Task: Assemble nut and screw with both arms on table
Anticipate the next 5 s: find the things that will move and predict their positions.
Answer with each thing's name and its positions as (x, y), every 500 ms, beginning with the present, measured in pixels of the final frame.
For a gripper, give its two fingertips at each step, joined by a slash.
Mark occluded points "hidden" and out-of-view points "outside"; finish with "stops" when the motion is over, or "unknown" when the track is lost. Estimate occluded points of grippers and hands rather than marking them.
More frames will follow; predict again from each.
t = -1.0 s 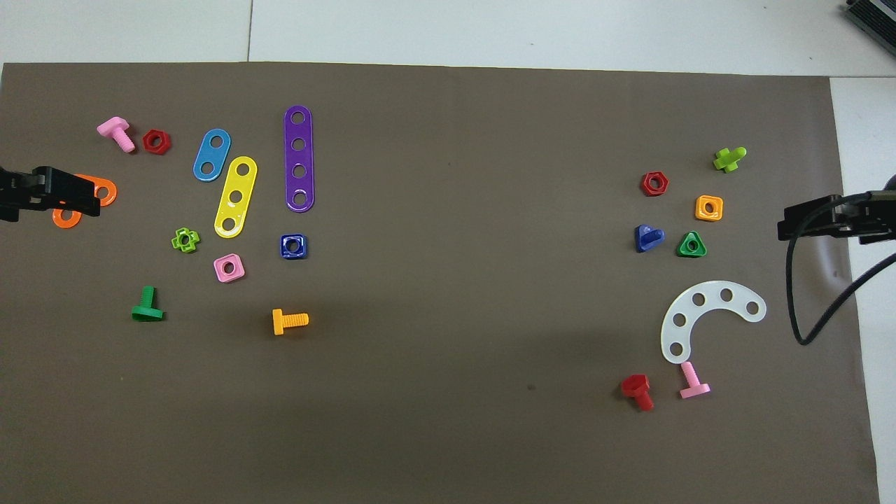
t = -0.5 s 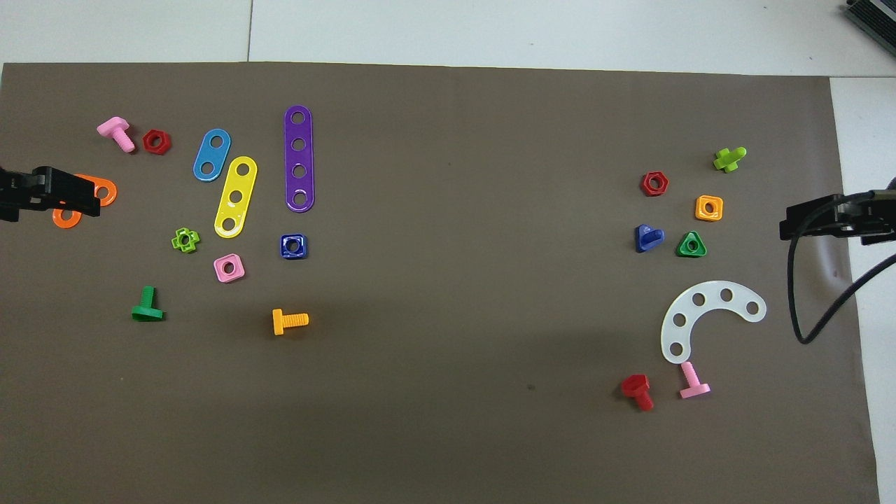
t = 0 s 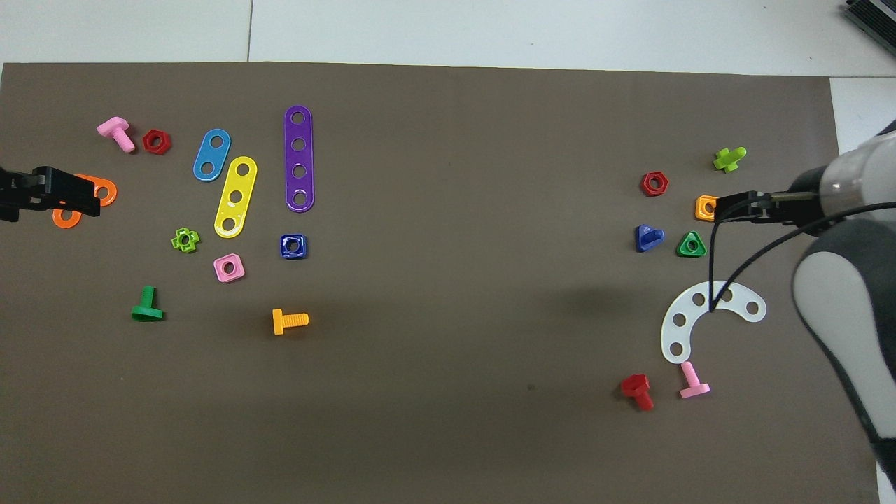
blue triangular-head screw: (648, 238) (648, 238) (648, 238) (648, 238) (648, 238) (649, 233) (583, 224) (483, 224) hidden hidden hidden
robot's left gripper: (89, 206)/(12, 211) (89, 206)/(12, 211) (89, 206)/(12, 211) (89, 206)/(12, 211) (89, 206)/(12, 211) (89, 206)/(12, 211) (89, 207)/(12, 213) (98, 209)/(21, 208) (100, 211)/(24, 207) (111, 230)/(39, 226) (208, 213)/(149, 219)
robot's right gripper: (778, 216)/(715, 215) (675, 212)/(630, 224) (666, 225)/(634, 235) (662, 228)/(639, 236) (661, 233)/(639, 239) (655, 232)/(646, 235) (616, 203)/(605, 204) (463, 228)/(451, 227) (396, 233)/(386, 231) (399, 237)/(390, 234) (415, 228)/(375, 219)

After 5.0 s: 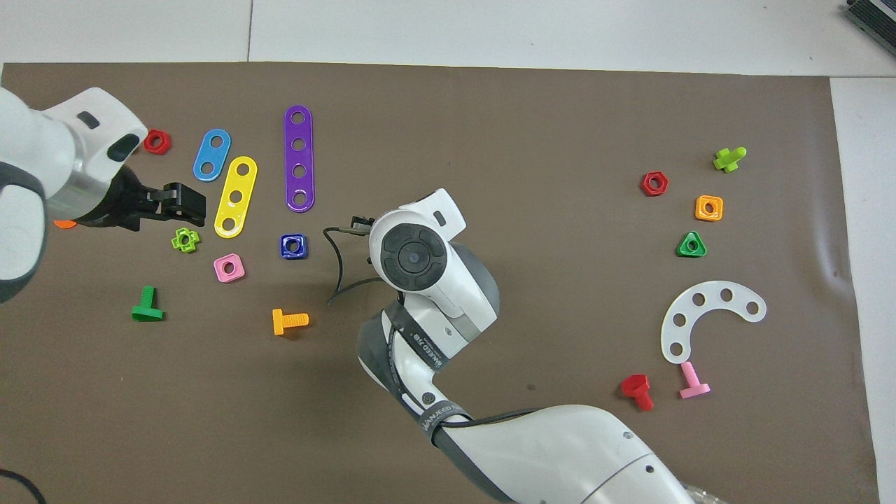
blue square nut: (293, 246) (293, 246) (293, 246) (293, 246) (293, 246) (311, 230) (356, 226) (390, 235) (395, 238) stops
robot's left gripper: (196, 216)/(135, 221) (268, 211)/(221, 218) (311, 232)/(272, 238) (313, 240)/(278, 244) (305, 242)/(282, 244) (315, 225)/(290, 227) (382, 219)/(357, 222) (403, 229)/(378, 232) (403, 232)/(378, 235) (406, 238)/(377, 241) (401, 217)/(351, 224)
robot's right gripper: (411, 232)/(375, 224) (552, 171)/(495, 154) (694, 196)/(628, 182) (842, 254)/(768, 243) (886, 262)/(811, 254) outside/(820, 238) stops

